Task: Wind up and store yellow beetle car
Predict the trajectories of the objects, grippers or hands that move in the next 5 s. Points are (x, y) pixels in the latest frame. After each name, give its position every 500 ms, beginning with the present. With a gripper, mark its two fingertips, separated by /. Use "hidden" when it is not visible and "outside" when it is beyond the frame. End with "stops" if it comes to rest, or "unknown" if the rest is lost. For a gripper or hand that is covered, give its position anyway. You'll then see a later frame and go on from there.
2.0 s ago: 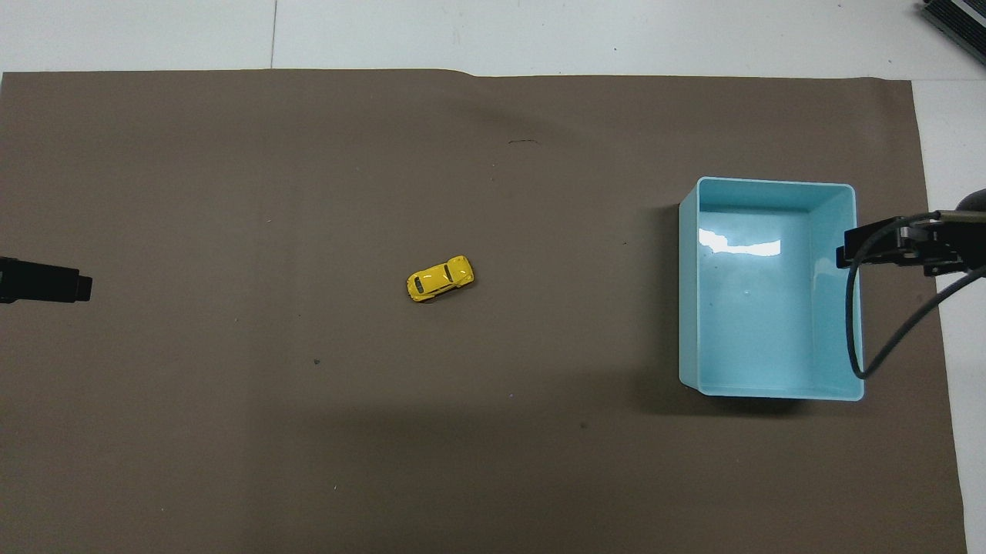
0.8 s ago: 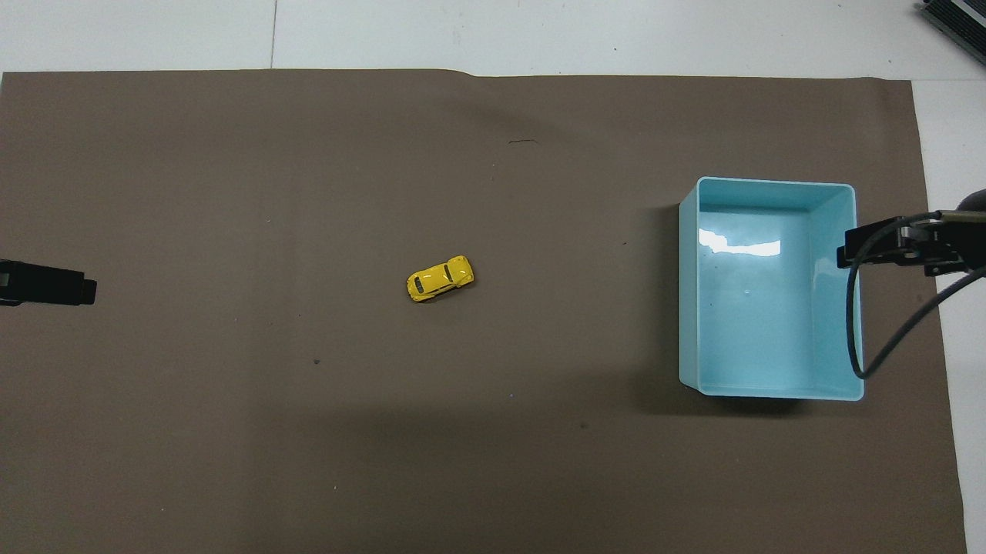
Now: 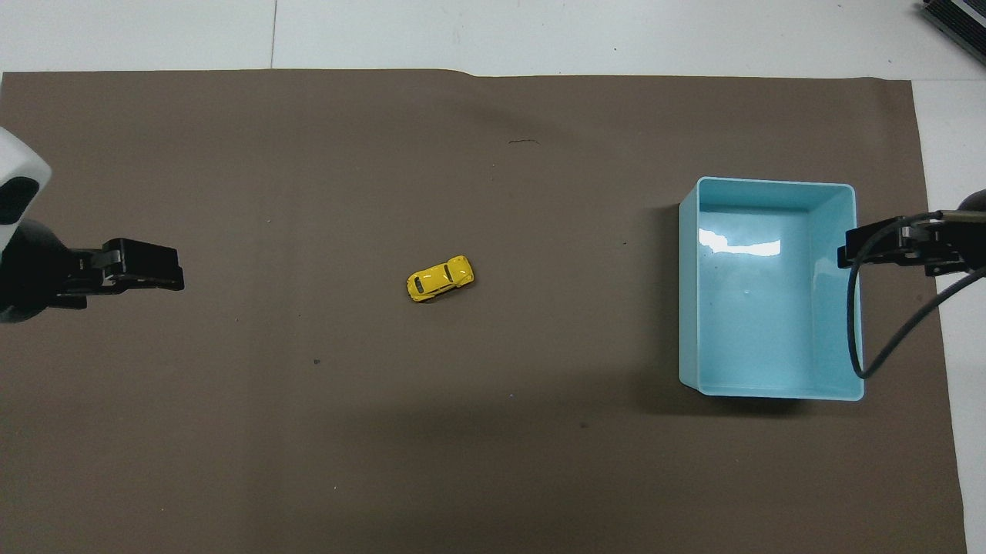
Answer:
yellow beetle toy car: (441, 279) (441, 279) (441, 279) (441, 279) (441, 279) (441, 279) (441, 279) (441, 279) (445, 279) (444, 279) (421, 281)
robot's left gripper: (175, 276)/(83, 296) (196, 241)/(137, 311) (217, 212)/(200, 292) (219, 194)/(237, 264) (259, 183)/(291, 241) (367, 193)/(394, 245) (410, 236)/(433, 285) (425, 250)/(445, 297) (442, 265)/(448, 289) (445, 266)/(449, 290) (422, 269)/(426, 293)

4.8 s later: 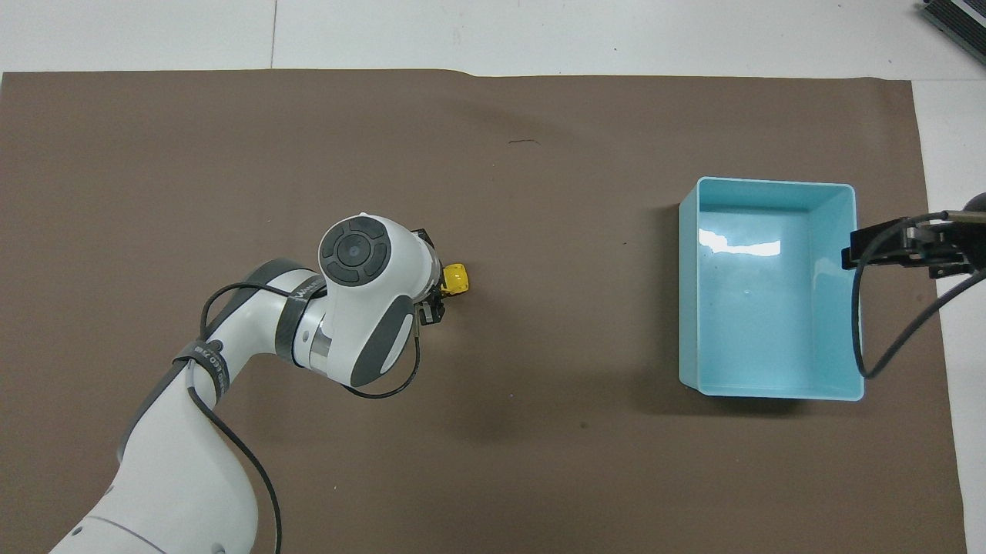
yellow beetle toy car: (436, 280) (385, 284) (352, 284) (358, 282) (477, 270) (595, 254) (637, 248) stops
robot's left gripper: (434, 267)/(439, 292) (383, 270)/(387, 294) (345, 268)/(348, 292) (323, 249)/(329, 293) (318, 231)/(325, 284) (318, 227)/(325, 280) (312, 215)/(320, 270) (266, 166)/(280, 227) (198, 126)/(208, 200) (182, 114)/(180, 194) (145, 162)/(103, 237)
robot's right gripper: (933, 271)/(850, 262) (933, 271)/(850, 262) (933, 271)/(850, 262) (934, 271)/(851, 262) (934, 271)/(851, 262) (934, 271)/(851, 262) (934, 271)/(851, 262) (928, 276)/(846, 267) (884, 278)/(807, 264) (813, 286)/(744, 259) (752, 289)/(699, 242)

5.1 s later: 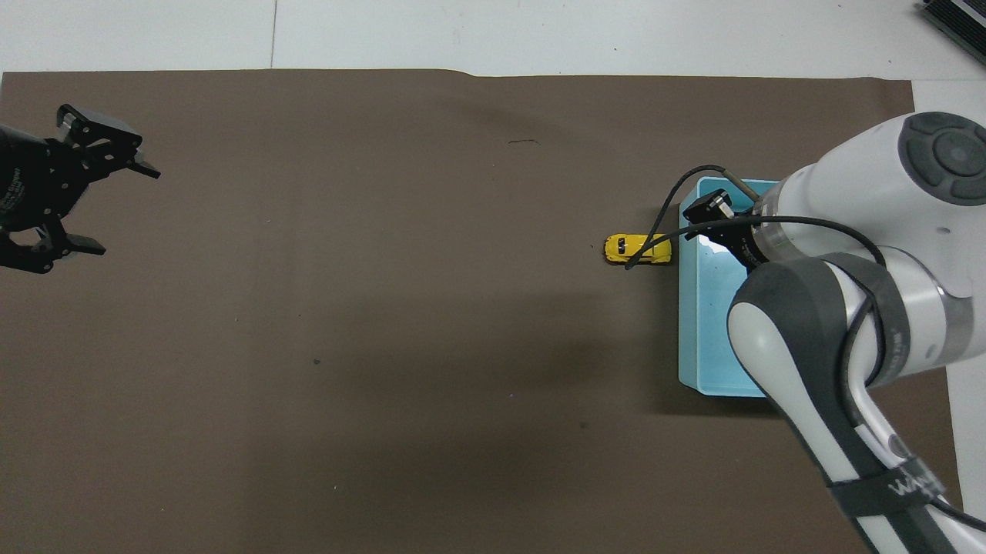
yellow beetle toy car: (638, 248) (638, 248) (638, 248) (638, 248) (639, 249) (641, 251) (636, 247) (643, 247) (664, 256) (711, 262) (754, 275)
robot's left gripper: (146, 170)/(96, 241) (126, 218)/(52, 256) (117, 244)/(35, 252) (131, 245)/(48, 250) (87, 286)/outside (85, 295)/outside stops
robot's right gripper: (741, 288)/(694, 238) (709, 282)/(683, 224) (672, 276)/(662, 220) (652, 281)/(644, 228) (645, 279)/(639, 228) (646, 267)/(643, 242) (636, 264)/(632, 238) (652, 263)/(648, 235) (673, 273)/(663, 243) (721, 274)/(702, 246) (775, 277)/(747, 259)

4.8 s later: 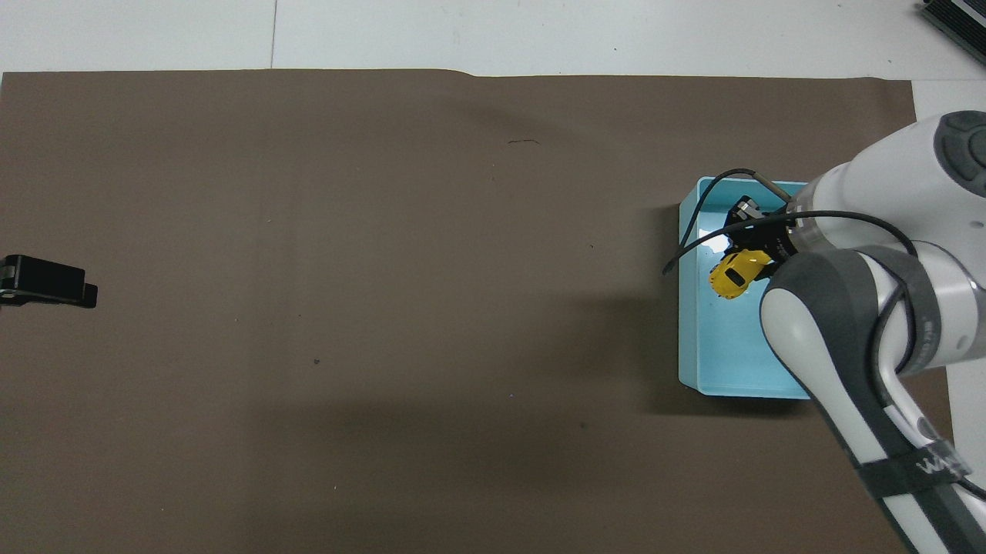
yellow beetle toy car: (746, 266) (764, 286) (782, 299) (771, 310) (747, 319) stops
robot's right gripper: (756, 275)/(731, 252) (781, 291)/(751, 279) (793, 299)/(763, 294) (781, 312)/(754, 310) (758, 321)/(730, 320) (789, 312)/(733, 310) (837, 292)/(773, 287) (911, 275)/(833, 269) (975, 287)/(886, 280) outside/(901, 278) outside/(907, 280)

